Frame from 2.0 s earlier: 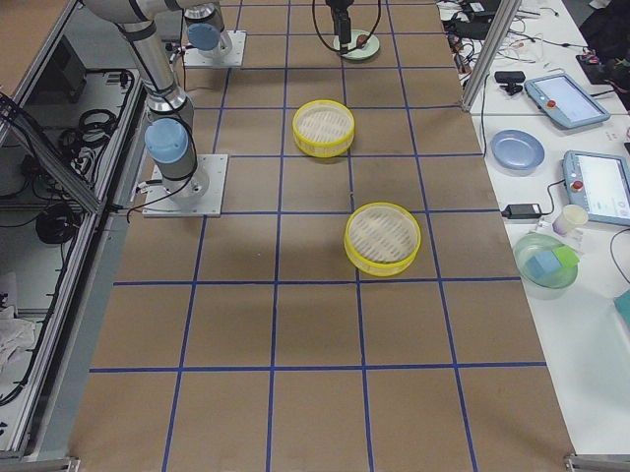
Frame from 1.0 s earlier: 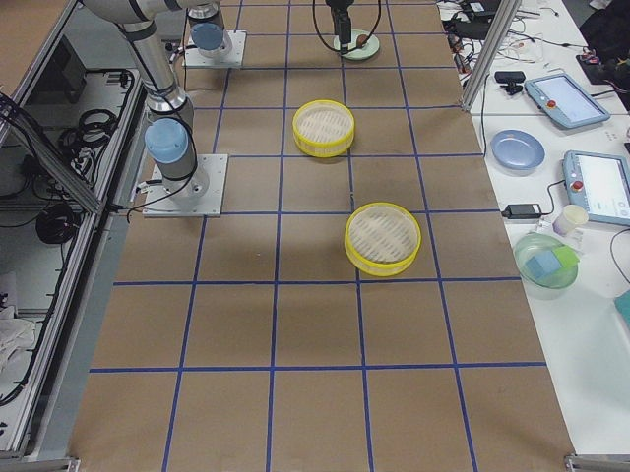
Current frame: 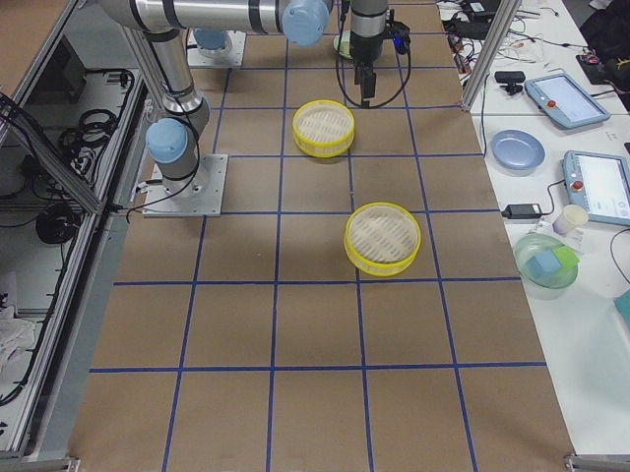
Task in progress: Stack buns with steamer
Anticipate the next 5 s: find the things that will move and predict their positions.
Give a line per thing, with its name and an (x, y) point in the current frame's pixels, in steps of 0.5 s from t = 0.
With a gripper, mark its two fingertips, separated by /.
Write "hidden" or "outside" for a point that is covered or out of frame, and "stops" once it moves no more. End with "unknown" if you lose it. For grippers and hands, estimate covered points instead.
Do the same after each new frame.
yellow steamer basket: (382, 239) (382, 239) (382, 239) (382, 239) (380, 230) (377, 221) (374, 208) (357, 160) (349, 141) (342, 125) (334, 118)
white bun: (345, 47) (345, 47) (345, 47) (345, 47) (345, 55) (344, 63) (343, 71) hidden hidden hidden hidden
right gripper: (366, 107)/(364, 98) (380, 159)/(377, 150) (393, 212)/(389, 201) (406, 264)/(401, 253) (404, 261)/(400, 252) (401, 252)/(397, 245) (396, 239)/(393, 235) (369, 185)/(368, 180) (358, 167)/(357, 162) (348, 151)/(348, 146) (340, 142)/(340, 137)
left gripper: outside outside outside (345, 46)/(348, 41) (345, 54)/(346, 49) (344, 62)/(345, 57) (342, 72)/(343, 67) (325, 100)/(327, 95) (328, 92)/(330, 87) (332, 81)/(334, 75) (345, 51)/(346, 46)

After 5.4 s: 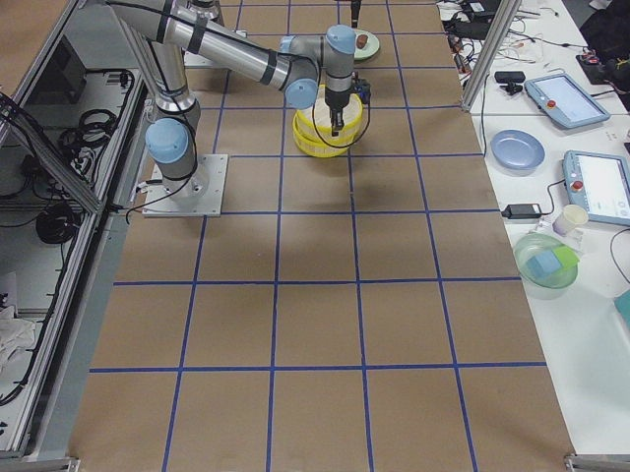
brown bun: (361, 40) (361, 40) (361, 40) (361, 40) (361, 40) hidden hidden hidden hidden hidden (320, 93)
right gripper: (335, 136)/(335, 131) (333, 135)/(333, 130) (331, 135)/(331, 130) (337, 135)/(335, 128) (342, 136)/(340, 127) (353, 115)/(351, 106) (355, 95)/(353, 87) (349, 81)/(348, 73) (345, 72)/(345, 64) stops
left gripper: (354, 28)/(355, 23) (356, 27)/(358, 22) (358, 27)/(360, 22) (360, 35)/(362, 29) (361, 42)/(363, 37) (361, 44)/(363, 38) (360, 46)/(362, 41) (359, 50)/(361, 45) (352, 60)/(353, 55) (333, 79)/(335, 73) (322, 90)/(323, 84)

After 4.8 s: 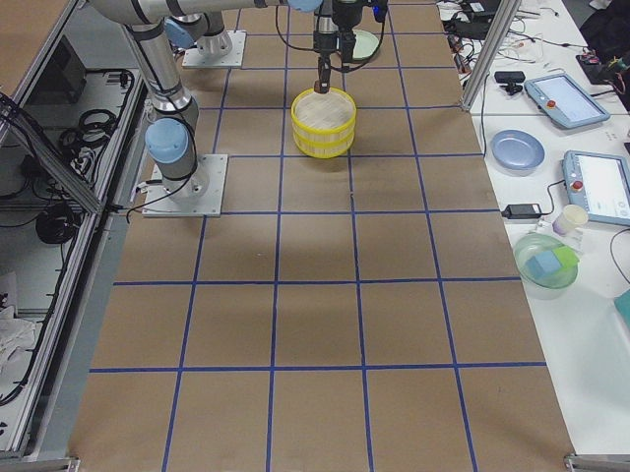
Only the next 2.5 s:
brown bun: (322, 88) (317, 103) (311, 118) stops

